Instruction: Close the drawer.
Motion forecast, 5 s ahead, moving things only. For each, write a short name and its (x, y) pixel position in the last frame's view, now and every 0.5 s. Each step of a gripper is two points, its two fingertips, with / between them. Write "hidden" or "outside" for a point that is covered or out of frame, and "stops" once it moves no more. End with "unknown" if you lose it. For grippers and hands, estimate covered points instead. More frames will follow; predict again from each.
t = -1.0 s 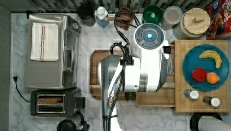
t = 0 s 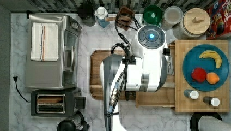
wooden drawer with black handle: (156, 76) (156, 76) (156, 76) (156, 76) (156, 76) (156, 76) (162, 76) (171, 76) (181, 76) (188, 76) (190, 76)
bag of potato chips: (158, 66) (158, 66) (158, 66) (158, 66) (158, 66) (159, 66) (164, 66) (174, 66) (180, 66) hidden hidden
gripper: (139, 66)/(132, 59) (134, 65)/(120, 53) (121, 62)/(108, 54) (115, 71)/(111, 69) (119, 75)/(116, 75) (124, 76)/(121, 76) (131, 71)/(128, 71) (141, 71)/(138, 71) (156, 72)/(153, 72) (166, 72)/(163, 72) (166, 72)/(163, 72)

